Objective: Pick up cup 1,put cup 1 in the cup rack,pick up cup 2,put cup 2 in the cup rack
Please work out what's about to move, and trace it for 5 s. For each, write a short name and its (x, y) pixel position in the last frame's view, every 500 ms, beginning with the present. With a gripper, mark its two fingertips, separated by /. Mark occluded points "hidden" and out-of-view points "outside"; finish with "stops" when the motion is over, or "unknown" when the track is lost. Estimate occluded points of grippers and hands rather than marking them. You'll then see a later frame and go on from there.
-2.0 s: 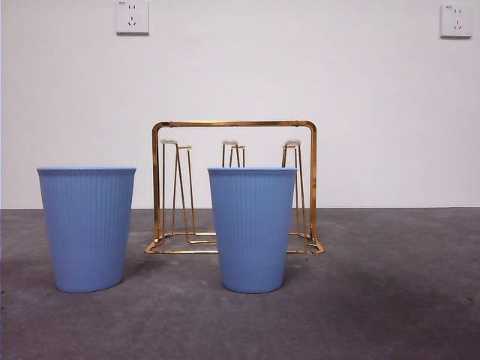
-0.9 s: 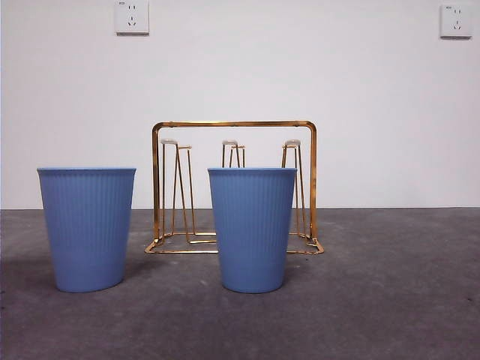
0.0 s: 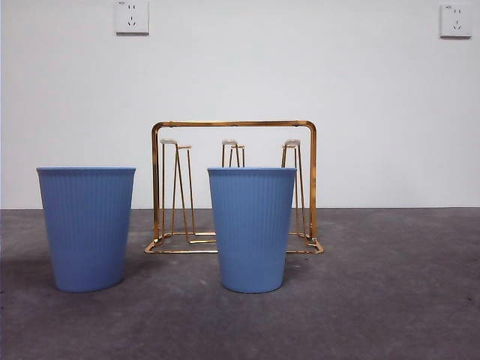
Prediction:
blue ribbed cup: (252, 227) (252, 227) (253, 224) (268, 138) hidden hidden hidden hidden hidden hidden hidden
right gripper: outside (265, 99)/(334, 134) (274, 210)/(312, 222) (301, 129)/(311, 133) outside outside outside outside outside outside outside

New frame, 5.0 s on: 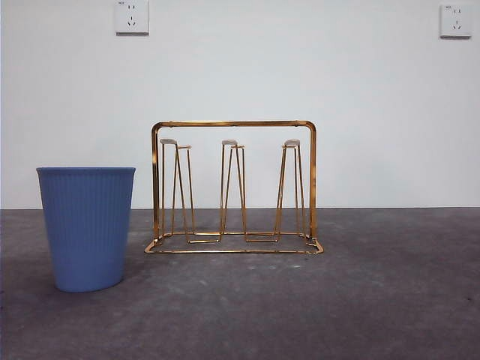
blue ribbed cup: hidden hidden (306, 3) (298, 33) (293, 64) (292, 88) (291, 110) (294, 138) (296, 169) (297, 182) (298, 183)
left gripper: outside outside outside (266, 25)/(319, 16) (265, 51)/(316, 44) (264, 75)/(314, 70) (263, 96)/(313, 92) (267, 124)/(315, 121) (269, 151)/(318, 149) (270, 163)/(319, 162) (270, 165)/(320, 163)

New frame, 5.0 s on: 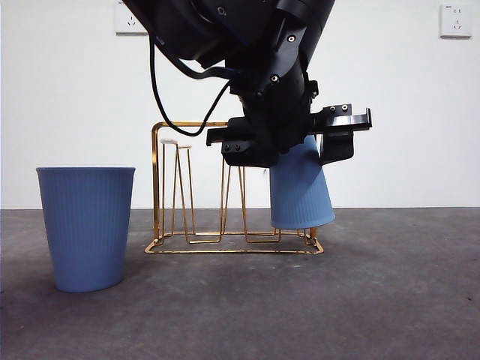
blue ribbed cup: (87, 227) (87, 227) (87, 227) (87, 227) (87, 227) (87, 227) (87, 227) (89, 226) (100, 215) (109, 128) hidden
left gripper: (270, 165)/(320, 163) (270, 201)/(333, 200) (280, 237)/(355, 241) outside outside outside outside outside outside outside outside
right gripper: outside outside outside outside (184, 0)/(241, 50) (100, 122)/(183, 163) (79, 158)/(159, 188) (105, 189)/(154, 206) (134, 200)/(143, 204) (146, 127)/(155, 131) outside

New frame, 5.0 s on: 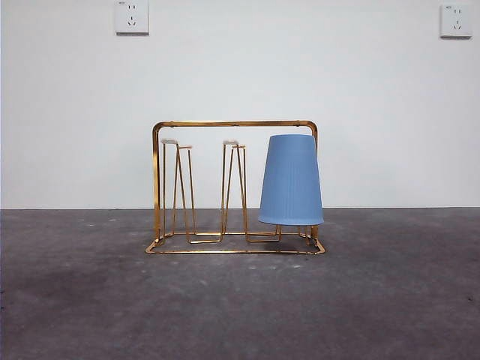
blue ribbed cup: hidden hidden hidden hidden hidden hidden hidden hidden hidden (146, 8) (157, 42)

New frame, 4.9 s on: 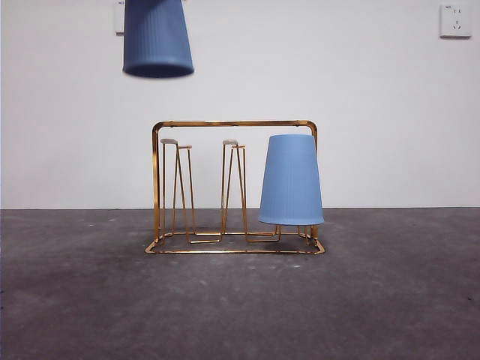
blue ribbed cup: (156, 31) (163, 81) (174, 114) (174, 153) (173, 177) (175, 180) stops
left gripper: outside (141, 53)/(193, 58) (152, 88)/(203, 92) (154, 126)/(203, 132) (154, 150)/(203, 157) (149, 174)/(200, 178) (129, 165)/(183, 159) outside outside outside outside

